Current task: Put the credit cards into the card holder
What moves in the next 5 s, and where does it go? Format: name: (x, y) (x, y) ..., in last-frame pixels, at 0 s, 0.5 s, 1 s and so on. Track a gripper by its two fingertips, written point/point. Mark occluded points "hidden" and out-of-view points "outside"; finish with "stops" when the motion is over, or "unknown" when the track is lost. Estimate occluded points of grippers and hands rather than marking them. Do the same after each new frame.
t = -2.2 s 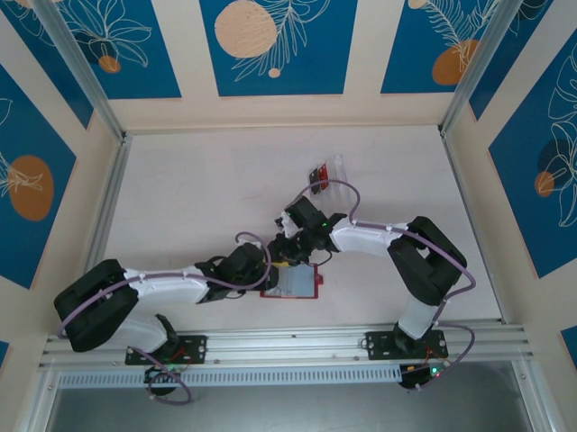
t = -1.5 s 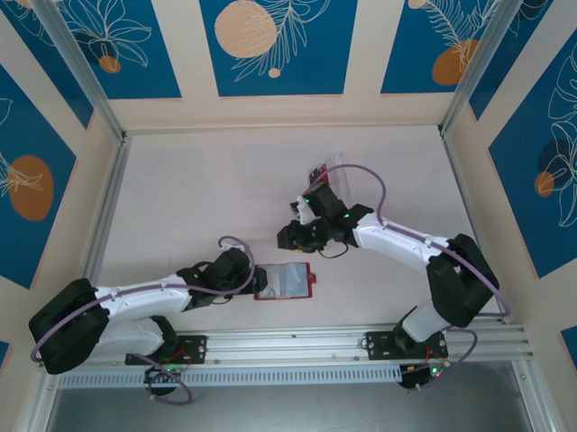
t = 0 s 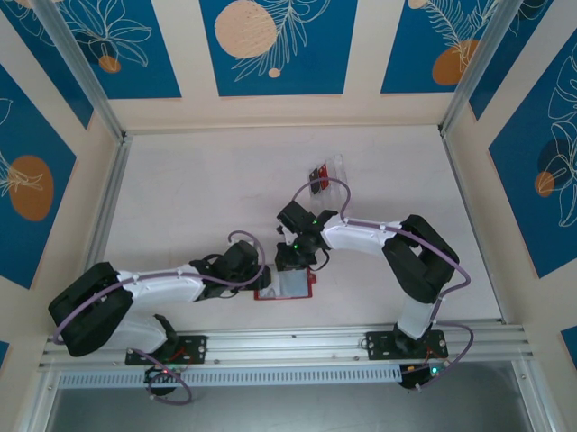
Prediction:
robot's right gripper: (280, 269)/(284, 269) (288, 266)/(299, 264) (294, 265)/(304, 262) (296, 264)/(299, 263) (290, 263)/(290, 263) (279, 266)/(280, 266) (280, 270)/(285, 270) (270, 274)/(279, 276) (270, 261)/(280, 262) (280, 268)/(291, 269) (281, 252)/(293, 253)

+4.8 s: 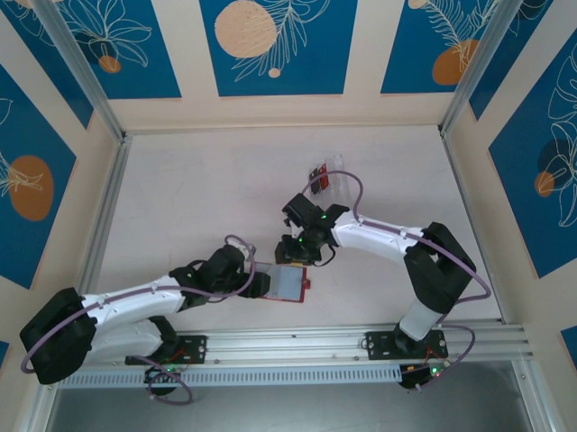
robot's right gripper: (280, 262)/(292, 262) (290, 274)/(292, 274) (303, 282)/(303, 282) (305, 268)/(308, 268) (306, 233)/(313, 233) (312, 195)/(321, 195) (321, 169)/(329, 168) (322, 173)/(328, 173) (322, 172)/(324, 172) (319, 175)/(322, 175) (318, 175)/(323, 175)

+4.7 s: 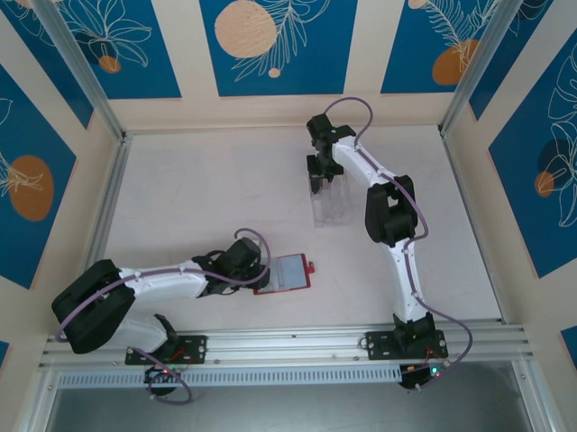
red credit card: (322, 176) (322, 175) (324, 172) (321, 173) (305, 200) (289, 245) (286, 253) (282, 260) (282, 264) (285, 269) (285, 271)
robot's right gripper: (319, 176)/(321, 176) (318, 175)/(323, 174) (320, 173)/(320, 173) (327, 158)/(327, 157) (304, 199)/(305, 199) (289, 247)/(289, 247) (286, 258)/(286, 258) (285, 259)/(285, 259) (285, 262)/(285, 262) (287, 268)/(288, 268) (288, 270)/(289, 270)

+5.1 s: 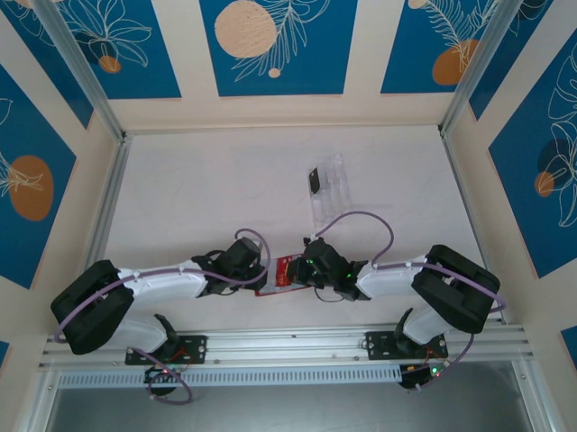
red credit card: (285, 271) (284, 272) (282, 273) (281, 274) (279, 274) (275, 272) (273, 272) (274, 275) stops
robot's right gripper: (288, 270)/(288, 271) (287, 272)/(287, 272) (286, 274)/(286, 275) (283, 276)/(284, 276) (282, 271)/(282, 272) (276, 271)/(277, 271) (275, 273)/(278, 273) (274, 278)/(282, 278) (279, 277)/(288, 277) (285, 269)/(286, 269) (284, 273)/(284, 273)

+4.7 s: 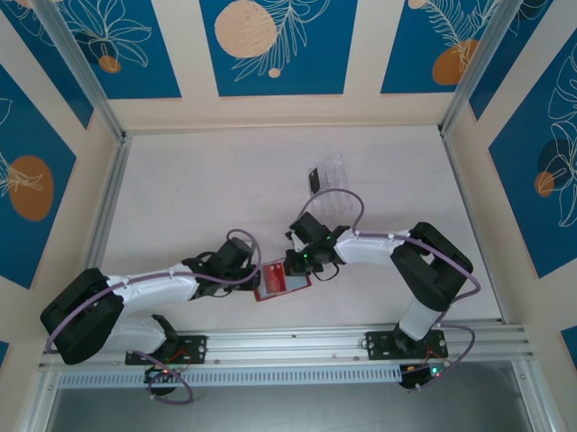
robot's right gripper: (287, 272)/(287, 272) (281, 274)/(281, 274) (279, 275)/(279, 275) (279, 274)/(280, 274) (278, 275)/(279, 275) (285, 267)/(286, 267) (297, 264)/(304, 262) (293, 267)/(304, 263) (295, 266)/(296, 266) (290, 266)/(290, 266) (271, 267)/(274, 266)

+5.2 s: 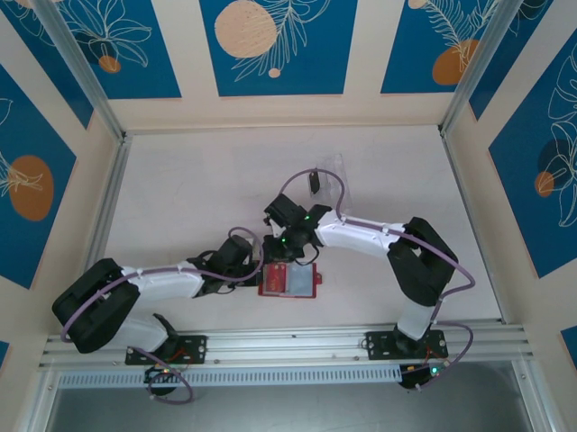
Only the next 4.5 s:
robot's right gripper: (265, 261)/(272, 261) (290, 256)/(301, 254) (303, 268)/(313, 264) (304, 267)/(314, 263) (307, 268)/(317, 263) (304, 270)/(312, 266) (304, 269)/(307, 268) (301, 268)/(301, 268) (274, 268)/(274, 268) (265, 265)/(274, 265)

